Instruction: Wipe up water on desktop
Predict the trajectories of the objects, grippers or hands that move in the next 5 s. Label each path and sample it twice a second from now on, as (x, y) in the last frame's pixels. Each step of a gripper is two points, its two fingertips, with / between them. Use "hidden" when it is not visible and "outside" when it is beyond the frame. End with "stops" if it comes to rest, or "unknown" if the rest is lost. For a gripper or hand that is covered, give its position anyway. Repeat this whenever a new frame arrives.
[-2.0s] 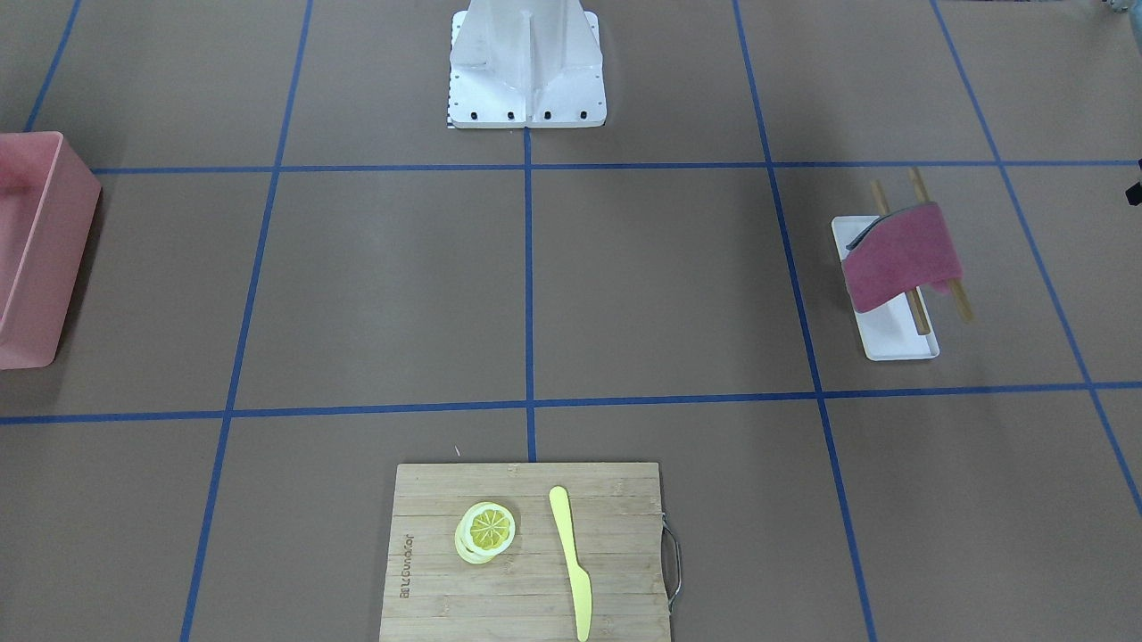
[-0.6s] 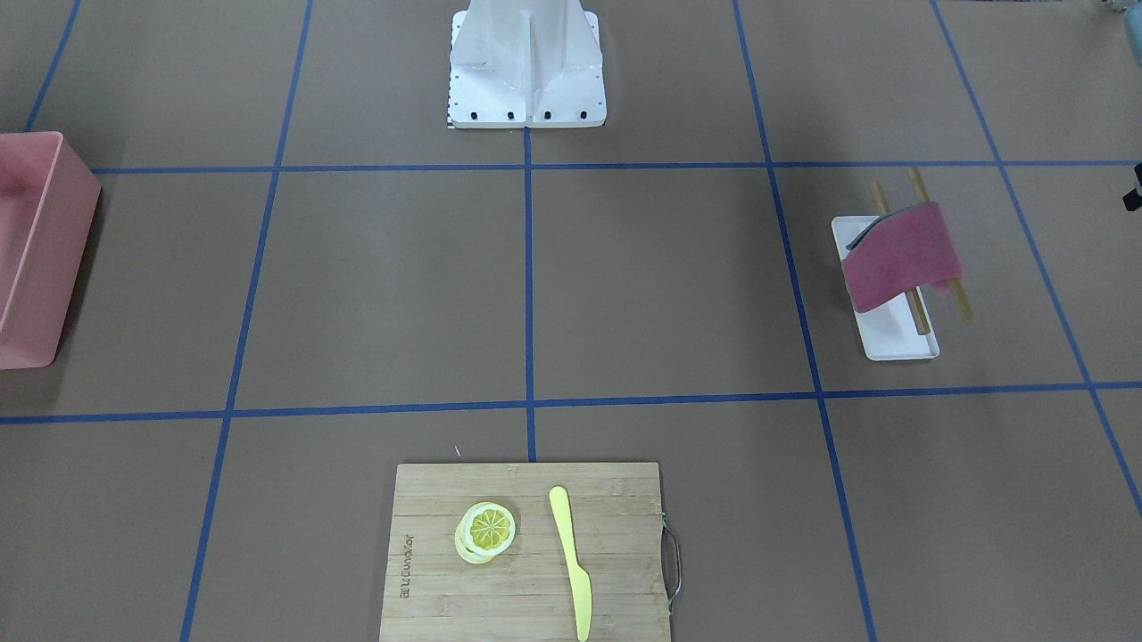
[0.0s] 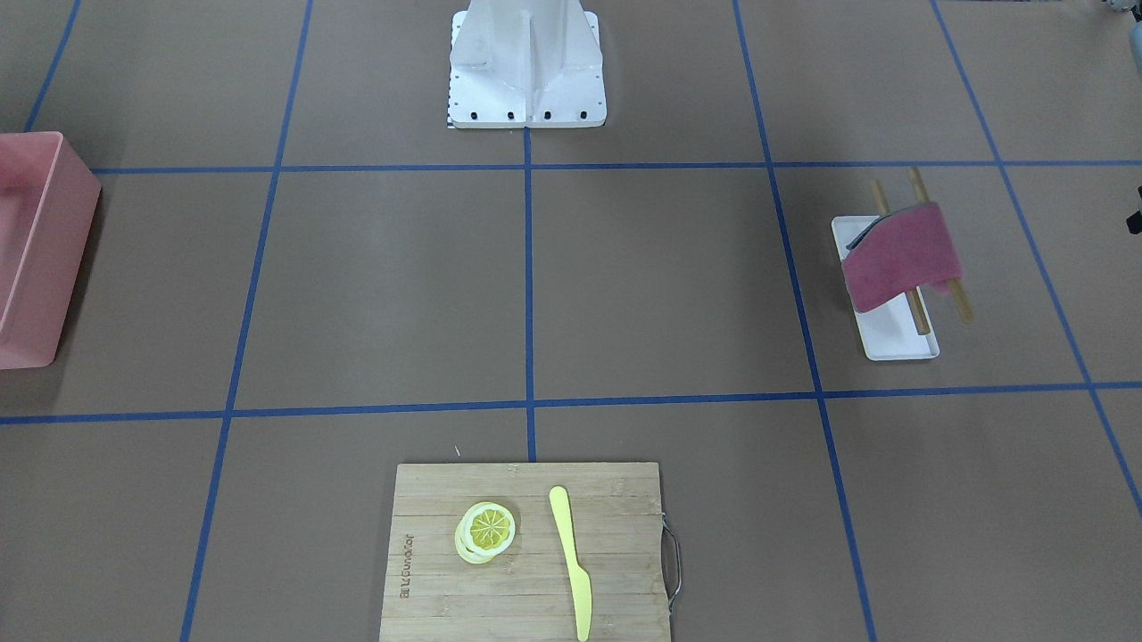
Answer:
robot's left gripper: outside/(1127, 221) outside/(1124, 223) outside/(1102, 228) (1084, 248)/(1023, 236) (1040, 250)/(984, 243) (1022, 241)/(965, 232) (1005, 238)/(953, 234) (989, 249)/(938, 245) (985, 255)/(931, 253) (965, 258)/(929, 257) (945, 257)/(939, 257)

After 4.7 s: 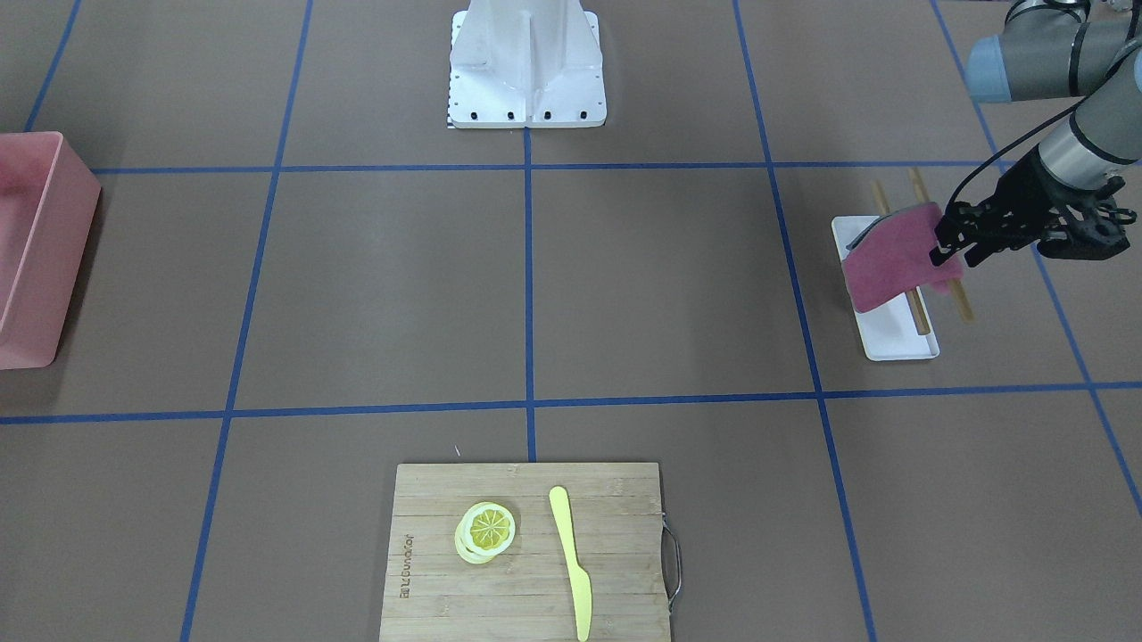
pink cloth: (901, 257) (905, 256) (872, 256) (753, 261) (635, 265) (555, 246) (491, 223) (474, 231) (457, 239) (441, 232) (436, 220)
robot's left gripper: (955, 259)/(934, 258) (942, 254)/(940, 254) (936, 245)/(934, 245) (836, 248)/(834, 248) (649, 245)/(647, 245) (550, 229)/(547, 230) (500, 207)/(498, 207) (473, 224)/(471, 225) (469, 224)/(467, 225) (454, 208)/(452, 209) (453, 203)/(451, 204)
robot's right gripper: outside outside outside outside (55, 199)/outside (225, 184)/(174, 252) (389, 193)/(335, 250) (466, 171)/(413, 223) (478, 165)/(424, 215) (477, 174)/(433, 213) (468, 176)/(410, 222)

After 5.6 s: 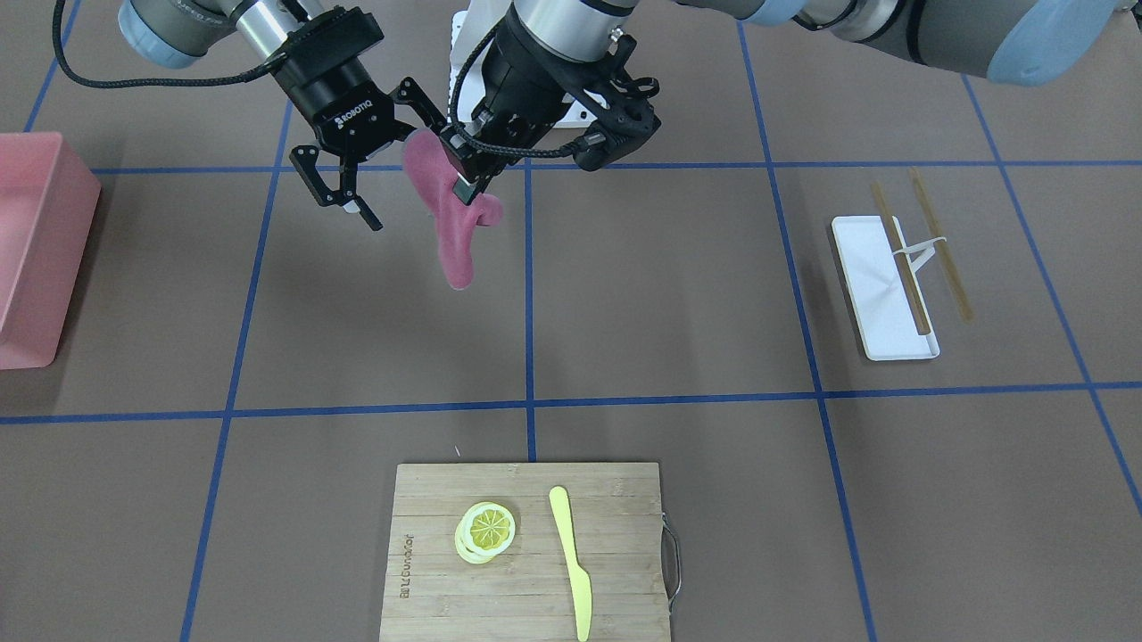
pink cloth: (450, 205) (448, 203) (446, 200) (446, 206) (445, 216) (430, 225) (361, 234) (291, 242) (283, 247) (376, 246) (372, 253)
robot's left gripper: (468, 198)/(466, 199) (469, 193)/(467, 193) (464, 188)/(462, 189) (465, 190)/(463, 191) (477, 187)/(458, 193) (598, 190)/(539, 207) (726, 223)/(669, 235) (760, 251)/(702, 266) (822, 270)/(761, 280) (1009, 287)/(946, 293) (1103, 283)/(1039, 288)
robot's right gripper: (447, 182)/(382, 228) (446, 174)/(380, 221) (454, 172)/(393, 217) (446, 190)/(425, 206) (436, 199)/(432, 202) (437, 226)/(434, 228) (428, 252)/(424, 254) (308, 237)/(305, 238) (233, 238)/(229, 239) (368, 229)/(364, 230) (442, 230)/(438, 231)

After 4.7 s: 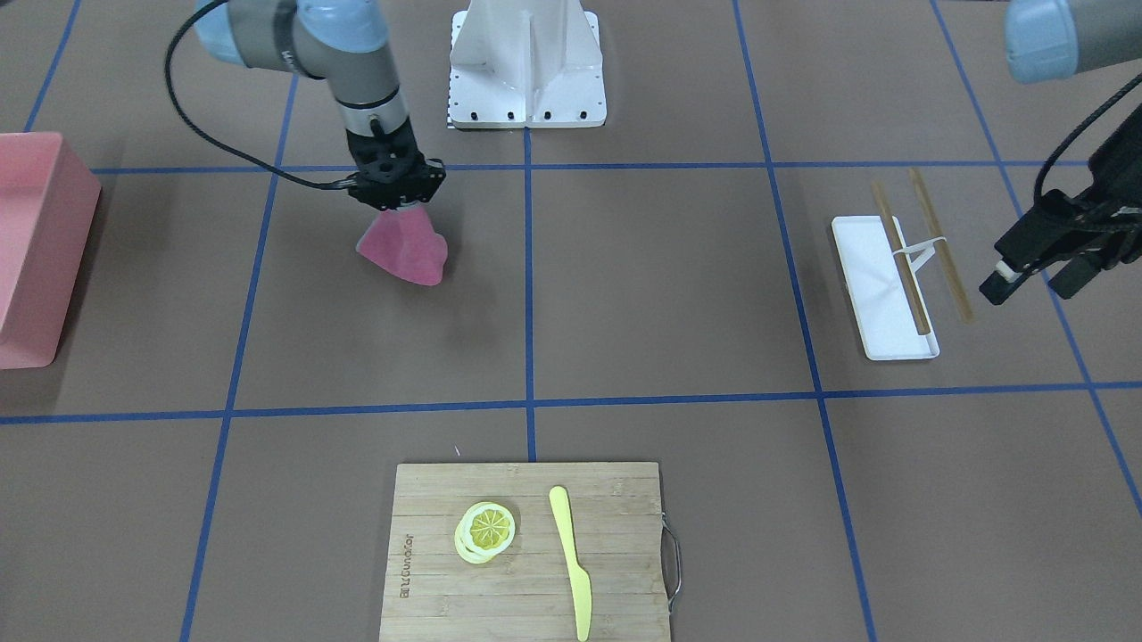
pink cloth: (405, 246) (356, 257) (308, 268) (270, 275) (284, 267) (299, 259) (139, 234) (56, 245) (4, 264) stops
robot's left gripper: (1055, 285)/(992, 290) (1125, 281)/(1060, 285) outside/(1116, 275) outside/(1118, 273) outside/(1120, 274) outside/(1120, 278) outside/(1119, 274) outside/(1117, 274) outside/(1115, 276) outside/(1121, 275) outside
robot's right gripper: (413, 224)/(410, 225) (418, 239)/(415, 239) (265, 253)/(261, 253) (291, 247)/(288, 247) (416, 240)/(412, 240) (304, 231)/(300, 232) (95, 204)/(91, 205) outside outside outside outside

